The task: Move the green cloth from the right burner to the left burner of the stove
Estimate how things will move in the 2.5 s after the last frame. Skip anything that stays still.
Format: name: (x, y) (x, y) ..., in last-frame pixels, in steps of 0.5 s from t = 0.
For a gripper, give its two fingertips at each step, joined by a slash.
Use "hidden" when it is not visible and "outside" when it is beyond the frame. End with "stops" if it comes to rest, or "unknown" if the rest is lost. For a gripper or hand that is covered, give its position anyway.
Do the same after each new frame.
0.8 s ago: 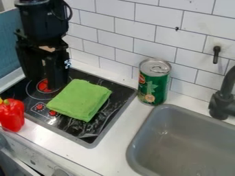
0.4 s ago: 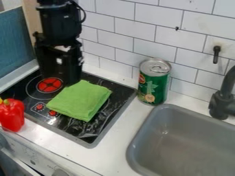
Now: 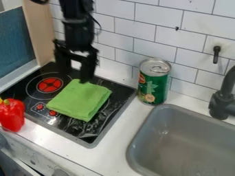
green cloth: (80, 100) (75, 97) (70, 95) (61, 91) (49, 86) (40, 82)
black robot gripper: (65, 75)/(84, 82) (64, 83)/(83, 90) (64, 91)/(83, 99) (57, 90)/(75, 97) (44, 82)/(63, 88) (35, 76)/(52, 81)

